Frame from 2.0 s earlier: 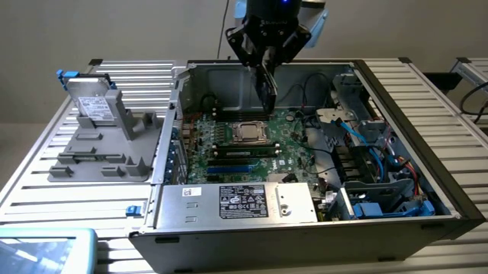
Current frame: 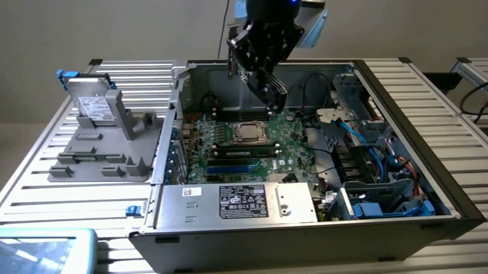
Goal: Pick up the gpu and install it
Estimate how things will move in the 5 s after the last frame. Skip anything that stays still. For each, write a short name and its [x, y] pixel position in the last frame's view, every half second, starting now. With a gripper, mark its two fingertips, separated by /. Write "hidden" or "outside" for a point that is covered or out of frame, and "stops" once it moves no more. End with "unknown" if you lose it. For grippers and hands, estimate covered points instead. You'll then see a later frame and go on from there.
graphics card: [261, 83] [259, 83] [258, 83] [257, 83] [256, 84] [255, 84] [254, 85] [253, 86] [253, 87] [254, 89] [254, 91]
gripper: [263, 81]/[255, 84] [263, 81]/[255, 85] [262, 82]/[255, 86] [261, 83]/[255, 87] [260, 84]/[255, 88] [260, 84]/[255, 89] [259, 85]/[255, 90] [259, 86]/[256, 91] [259, 87]/[257, 93] [260, 88]/[259, 94] [261, 89]/[261, 95]

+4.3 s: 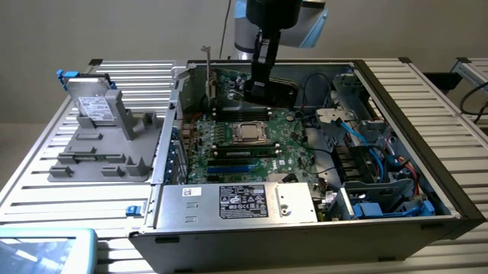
graphics card: [253, 88] [254, 90] [255, 92] [255, 94] [255, 95] [255, 95] [253, 96] [250, 98] [247, 99] [244, 101] [241, 104]
gripper: [260, 87]/[258, 93] [261, 89]/[260, 95] [261, 90]/[262, 96] [261, 92]/[263, 98] [262, 93]/[263, 99] [261, 93]/[263, 99] [260, 93]/[262, 99] [260, 95]/[261, 101] [259, 97]/[260, 103] [253, 98]/[254, 104] [247, 101]/[248, 107]

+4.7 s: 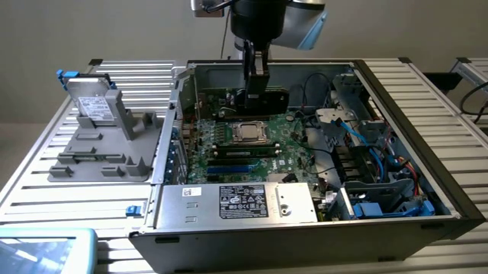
graphics card: [243, 102] [239, 105] [236, 108] [236, 114] [235, 119] [234, 123] [233, 127] [231, 131] [230, 135] [230, 139] [229, 143]
gripper: [251, 99]/[252, 105] [245, 102]/[246, 109] [243, 106]/[244, 112] [243, 111]/[244, 118] [243, 116]/[244, 122] [242, 120]/[243, 127] [241, 124]/[242, 130] [239, 127]/[240, 134] [238, 131]/[238, 137] [238, 135]/[238, 141] [236, 139]/[237, 146]

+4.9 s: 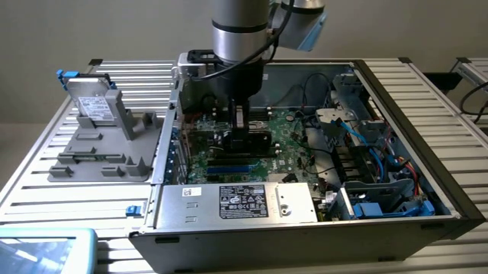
graphics card: [229, 142] [228, 145] [227, 147] [227, 150] [226, 152] [225, 154] stops
gripper: [237, 138]/[237, 145] [236, 143]/[236, 149] [235, 147]/[236, 153] [235, 149]/[235, 156] [234, 150]/[235, 157] [234, 152]/[234, 158] stops

